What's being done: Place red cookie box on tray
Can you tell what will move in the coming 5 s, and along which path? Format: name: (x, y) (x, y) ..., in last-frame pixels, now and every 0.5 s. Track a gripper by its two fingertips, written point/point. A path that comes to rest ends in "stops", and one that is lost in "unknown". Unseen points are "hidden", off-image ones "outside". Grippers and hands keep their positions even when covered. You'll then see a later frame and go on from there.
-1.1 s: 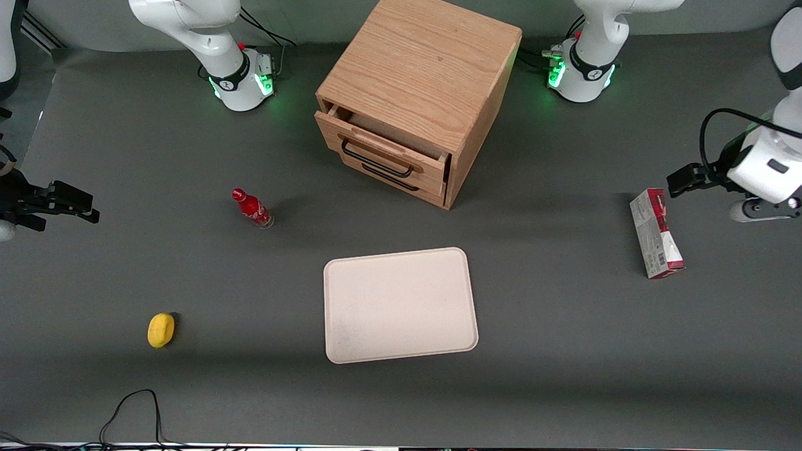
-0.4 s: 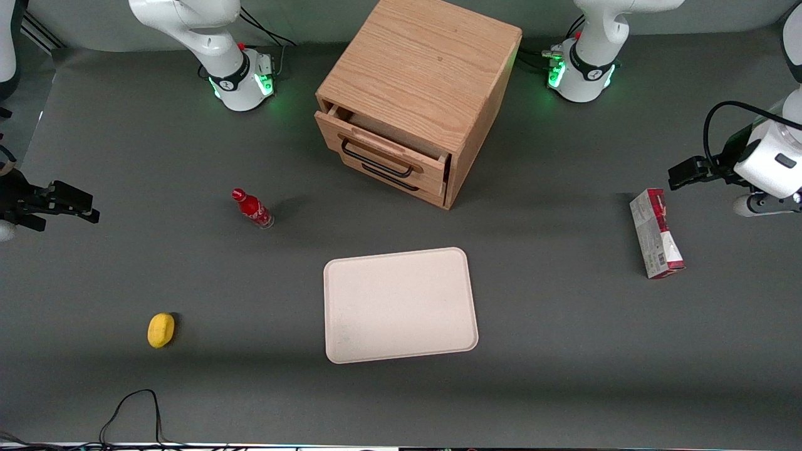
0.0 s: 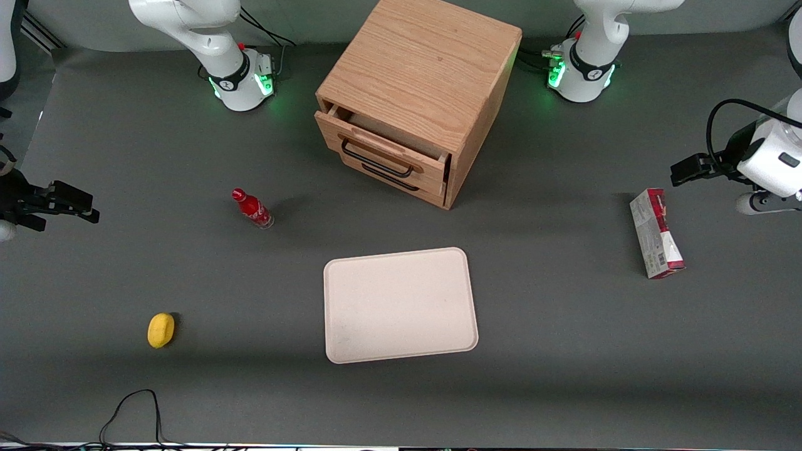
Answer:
red and white cookie box: (657, 233) (657, 233) (657, 233) (657, 233) (657, 233) (657, 233) (673, 221) (715, 189) (654, 203) (497, 260) (458, 288)
gripper: (675, 181)/(726, 175) (748, 199)/(801, 193) (736, 213)/(785, 209) (672, 238)/(710, 234) (644, 234)/(678, 229) (651, 233)/(664, 231) (662, 230)/(663, 229) (713, 189)/(715, 188) (653, 201)/(655, 201) (488, 262)/(489, 262) (456, 289)/(457, 289)

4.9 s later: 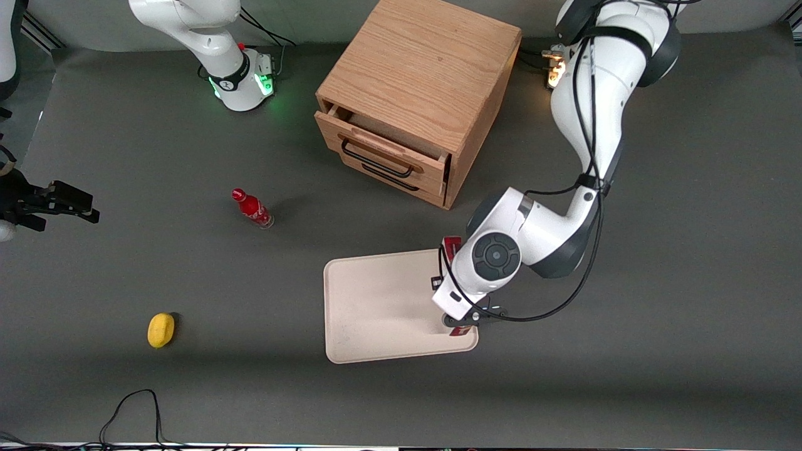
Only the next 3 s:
gripper: (454, 285)/(456, 285) (457, 291)/(458, 291) (453, 292)/(463, 290) (447, 292)/(482, 285) (517, 261)/(559, 254) (640, 186)/(690, 183) (685, 153)/(738, 149)

